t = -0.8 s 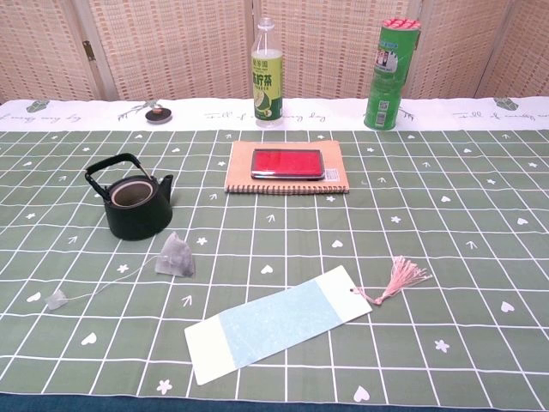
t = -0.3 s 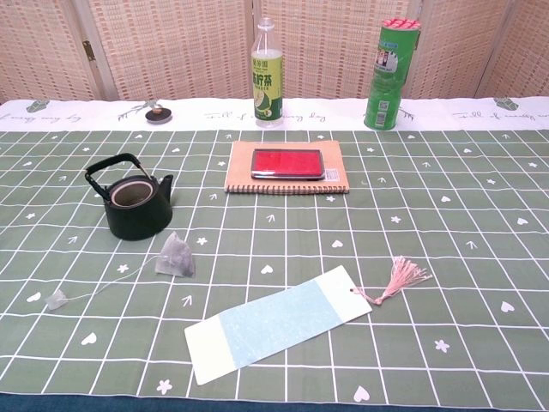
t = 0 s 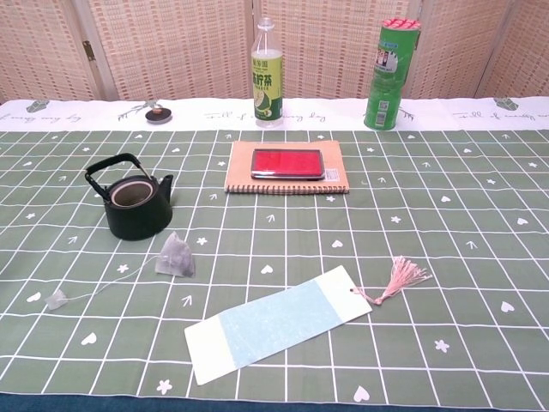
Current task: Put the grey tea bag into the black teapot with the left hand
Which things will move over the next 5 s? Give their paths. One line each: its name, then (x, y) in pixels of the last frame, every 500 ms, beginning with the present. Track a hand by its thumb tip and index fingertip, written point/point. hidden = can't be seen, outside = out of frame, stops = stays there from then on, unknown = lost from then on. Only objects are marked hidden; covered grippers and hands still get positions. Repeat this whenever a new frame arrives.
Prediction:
grey tea bag with string and tag: (175, 257) (175, 257) (175, 257) (175, 257) (175, 257) (175, 257) (175, 257) (175, 257) (175, 257) (175, 257) (139, 230)
left robot hand: outside outside (33, 288)/(32, 281) (46, 291)/(42, 283) (55, 299)/(55, 285) (58, 309)/(63, 291) (61, 307)/(61, 295) (56, 304)/(53, 293) (58, 287)/(55, 276) (70, 191)/(67, 181) (100, 118)/(97, 107)

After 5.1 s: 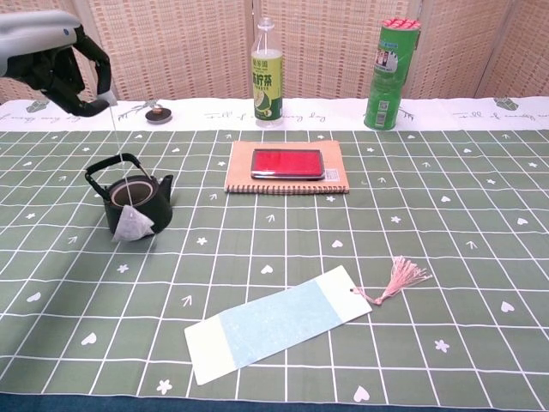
grey tea bag with string and tag: (131, 225) (168, 161) (136, 163) (147, 173) (112, 169) (114, 168) (118, 170) (127, 187) (135, 204) stops
left robot hand: (106, 103)/(103, 92) (117, 56)/(114, 43) (106, 45)/(102, 33) (83, 67)/(80, 55) (48, 72)/(44, 60) (62, 115)/(58, 103) (78, 152)/(75, 140) (81, 182)/(79, 170) (69, 199)/(75, 194) (40, 235)/(80, 151) outside

